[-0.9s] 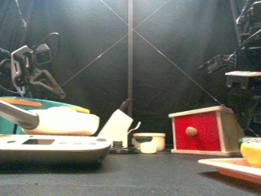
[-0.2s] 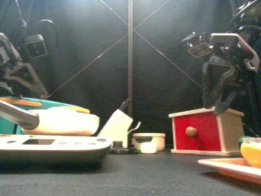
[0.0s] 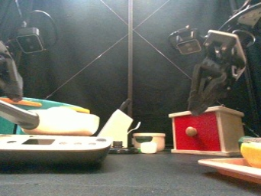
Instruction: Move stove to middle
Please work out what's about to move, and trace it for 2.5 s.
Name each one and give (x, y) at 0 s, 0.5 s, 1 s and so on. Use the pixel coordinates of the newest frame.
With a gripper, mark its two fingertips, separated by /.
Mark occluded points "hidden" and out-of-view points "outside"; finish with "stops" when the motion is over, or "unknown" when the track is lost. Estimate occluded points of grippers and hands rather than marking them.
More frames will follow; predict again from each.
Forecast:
white and gray toy stove: (46, 149) (46, 149) (54, 149) (71, 149) (102, 149) (127, 149)
cream pan with gray handle: (51, 121) (51, 121) (59, 121) (78, 121) (102, 122) (120, 123)
white rounded toy food: (61, 113) (61, 113) (69, 114) (89, 114) (111, 115) (128, 115)
left gripper: (16, 101)/(21, 99) (6, 126)/(10, 124) (8, 142)/(13, 139) (26, 145)/(35, 142) (51, 148)/(59, 144) (70, 151)/(77, 146)
right gripper: (191, 112)/(195, 115) (175, 129)/(178, 131) (162, 142)/(164, 144) (153, 149)/(156, 152) (160, 149)/(164, 152) (168, 147)/(172, 150)

